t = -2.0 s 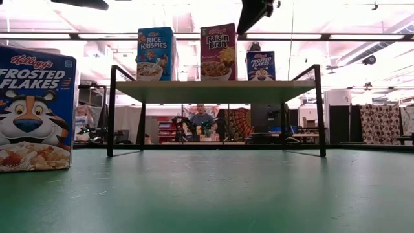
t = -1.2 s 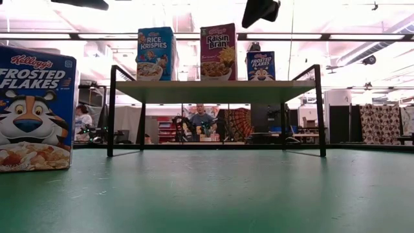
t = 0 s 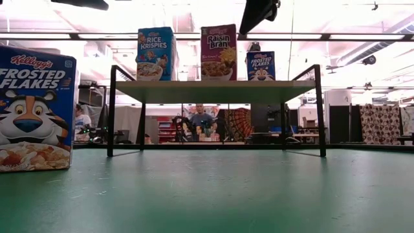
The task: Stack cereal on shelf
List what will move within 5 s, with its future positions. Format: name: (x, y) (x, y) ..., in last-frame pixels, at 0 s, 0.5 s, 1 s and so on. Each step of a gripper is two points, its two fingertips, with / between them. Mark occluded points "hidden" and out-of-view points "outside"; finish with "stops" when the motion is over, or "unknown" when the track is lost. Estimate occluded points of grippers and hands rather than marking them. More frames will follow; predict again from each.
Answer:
robot's right gripper: (241, 34)/(241, 34) (235, 21)/(235, 21) (245, 29)/(245, 29) (227, 36)/(227, 37) (227, 50)/(227, 51) (232, 55)/(232, 55) (245, 65)/(245, 65) (236, 58)/(236, 58) (240, 62)/(240, 62) (229, 56)/(229, 56) (225, 32)/(225, 32)

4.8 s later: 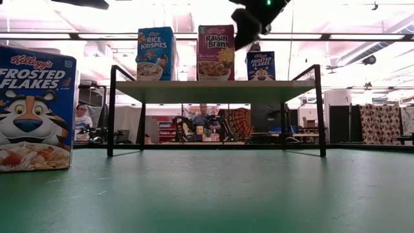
robot's right gripper: (229, 52)/(230, 52) (208, 15)/(208, 15) (203, 37)/(203, 37) (205, 40)/(205, 40) (206, 38)/(206, 38) (199, 14)/(200, 15) outside outside outside outside (33, 15)/(36, 18)

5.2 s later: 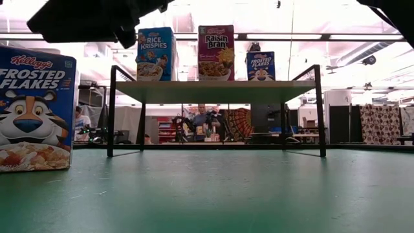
blue Frosted Flakes box: (34, 109) (36, 107) (39, 106) (58, 87) (129, 37) (224, 10) (265, 26) (267, 44) (263, 52) (259, 61) (259, 60)
robot's right gripper: (36, 20)/(47, 29) (40, 38)/(63, 52) (46, 62)/(64, 70) (41, 45)/(52, 54) outside outside outside/(264, 3) (265, 29)/(264, 34) (261, 42)/(260, 47) (259, 40)/(259, 47) (250, 20)/(251, 26)

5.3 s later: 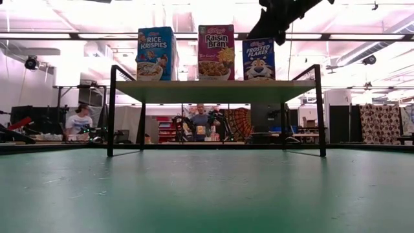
robot's right gripper: (245, 39)/(245, 40) (250, 42)/(250, 42) (249, 23)/(249, 23) (260, 29)/(260, 29) (252, 29)/(252, 29) (251, 41)/(251, 41) (252, 42)/(252, 42) (251, 36)/(251, 36) outside outside outside

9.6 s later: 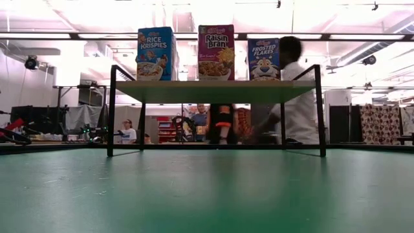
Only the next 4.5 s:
blue Frosted Flakes box: hidden hidden hidden (283, 14) (274, 33) (271, 42) (271, 48) (271, 51) stops
robot's left gripper: outside outside outside outside (260, 20)/(265, 17) (258, 30)/(264, 28) (258, 32)/(267, 29) (258, 29)/(267, 28) (256, 22)/(264, 20) outside

